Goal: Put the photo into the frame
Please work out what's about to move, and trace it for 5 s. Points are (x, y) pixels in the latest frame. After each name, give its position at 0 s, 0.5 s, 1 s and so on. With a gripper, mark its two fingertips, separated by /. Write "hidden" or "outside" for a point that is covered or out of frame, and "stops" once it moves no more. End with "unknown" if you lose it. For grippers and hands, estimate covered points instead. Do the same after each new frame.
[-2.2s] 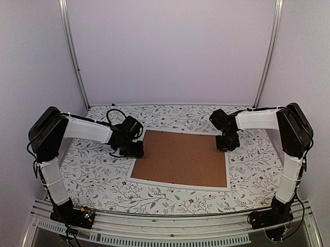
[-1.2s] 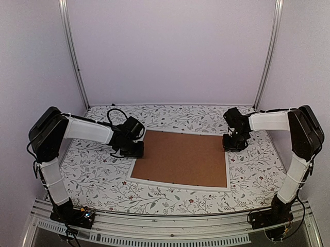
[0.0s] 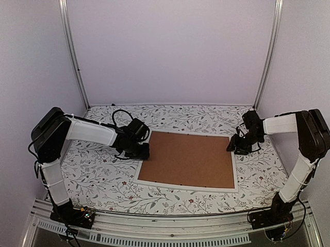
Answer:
robot's left gripper: (142, 157)/(149, 157) (142, 157)/(149, 157) (142, 157)/(149, 157) (140, 157)/(147, 158) (138, 157)/(147, 157) (129, 148)/(139, 147) (131, 143)/(141, 142) (133, 146)/(143, 146) (135, 145)/(144, 146) (136, 145)/(145, 147) (143, 147)/(152, 149)
robot's right gripper: (227, 150)/(235, 153) (229, 150)/(233, 152) (228, 150)/(232, 151) (225, 149)/(229, 149) (222, 147)/(226, 147) (223, 147)/(230, 148) (222, 147)/(229, 148) stops

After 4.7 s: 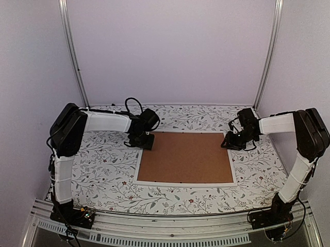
robot's left gripper: (140, 147)/(150, 148) (141, 149)/(151, 151) (129, 160)/(139, 161) (128, 164)/(139, 165) (130, 165)/(140, 166) (137, 164)/(147, 167) (135, 160)/(146, 162) (134, 157)/(144, 158) (137, 158)/(147, 158) (138, 158)/(147, 158) (137, 152)/(147, 154)
robot's right gripper: (221, 147)/(227, 148) (221, 147)/(227, 148) (221, 146)/(226, 148) (221, 146)/(226, 148) (221, 146)/(226, 148) (221, 146)/(226, 148) (223, 147)/(230, 149) (229, 152)/(235, 153) (228, 151)/(233, 153) (230, 151)/(235, 153) (221, 144)/(226, 147)

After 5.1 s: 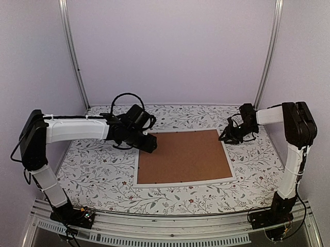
robot's left gripper: (146, 145)/(157, 148) (197, 169)/(203, 179) (196, 180)/(200, 189) (200, 183)/(201, 185) (198, 181)/(199, 183) (203, 169)/(203, 169) (197, 174)/(200, 182) (197, 181)/(197, 183) (196, 181)/(197, 183) (196, 178)/(197, 180) (197, 176)/(198, 178)
robot's right gripper: (219, 139)/(224, 142) (222, 137)/(228, 140) (225, 149)/(230, 152) (228, 154)/(234, 157) (228, 155)/(235, 159) (223, 161)/(228, 167) (225, 159)/(231, 165) (225, 161)/(232, 167) (223, 161)/(229, 167) (222, 160)/(228, 167) (221, 163)/(224, 168)

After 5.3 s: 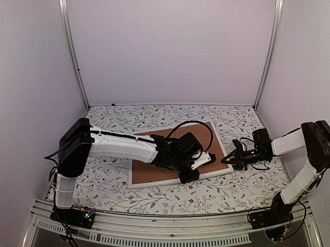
white picture frame with photo: (176, 152) (176, 147) (177, 143) (176, 139) (170, 104) (158, 101) (168, 123) (181, 143) (181, 149) (179, 154) (169, 157)
robot's left gripper: (195, 174)/(197, 179) (192, 162)/(200, 178) (184, 155)/(190, 165) (182, 147)/(183, 150) (180, 102)/(183, 105) (132, 75)/(134, 74) (150, 112)/(151, 110) (159, 130)/(160, 128) (161, 136)/(163, 131) (153, 149)/(157, 141) (139, 152)/(146, 145)
robot's right gripper: (222, 161)/(224, 164) (224, 150)/(226, 153) (225, 145)/(227, 148) (228, 131)/(232, 137) (248, 107)/(253, 113) (245, 112)/(250, 118) (243, 117)/(248, 124) (242, 121)/(247, 127) stops

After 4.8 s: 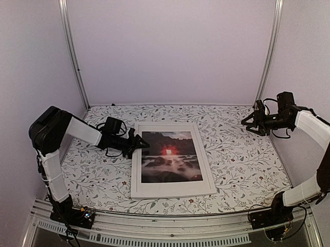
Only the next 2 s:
robot's left gripper: (143, 153)/(149, 146) (127, 147)/(137, 142) (101, 114)/(116, 111) (82, 120)/(102, 116) (83, 116)/(103, 113)
robot's right gripper: (242, 122)/(247, 128) (242, 123)/(246, 129) (235, 123)/(245, 126) (246, 119)/(261, 122) (245, 117)/(262, 121)

